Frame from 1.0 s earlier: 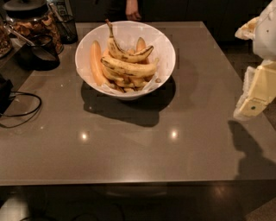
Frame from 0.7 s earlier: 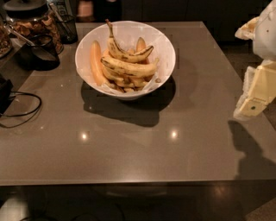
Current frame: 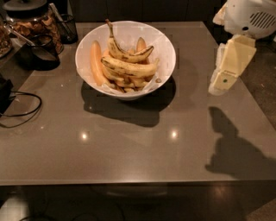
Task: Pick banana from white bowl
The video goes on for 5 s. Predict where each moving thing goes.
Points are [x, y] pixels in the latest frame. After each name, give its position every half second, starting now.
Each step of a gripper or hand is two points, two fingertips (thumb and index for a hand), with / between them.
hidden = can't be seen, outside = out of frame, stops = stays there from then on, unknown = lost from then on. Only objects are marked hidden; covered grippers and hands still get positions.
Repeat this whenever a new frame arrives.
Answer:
robot gripper: [214, 92]/[214, 22] [203, 87]/[202, 21] [193, 90]/[189, 26] [181, 96]/[174, 38] [179, 100]/[170, 38] [169, 85]/[162, 30] [160, 76]/[156, 30] [153, 73]/[152, 34] [149, 75]/[148, 38] [146, 75]/[145, 41] [143, 76]/[143, 44]
human hand: outside outside outside outside [72, 13]/[69, 17] outside outside outside outside [140, 17]/[137, 21] outside

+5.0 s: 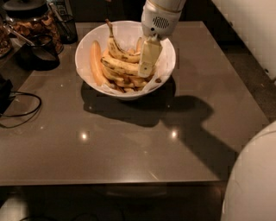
yellow banana with brown spots: [130, 68] [130, 68] [130, 68] [130, 68] [130, 68] [131, 69] [134, 65] [135, 61] [133, 60] [130, 58] [129, 61]
robot gripper: [143, 76]/[143, 44] [143, 78]/[143, 48] [143, 79]/[144, 51] [143, 80]/[144, 54] [144, 81]/[144, 57] [143, 83]/[144, 65] [144, 78]/[145, 63] [145, 72]/[146, 57] [141, 71]/[142, 55] [142, 70]/[142, 54] [143, 75]/[143, 57]

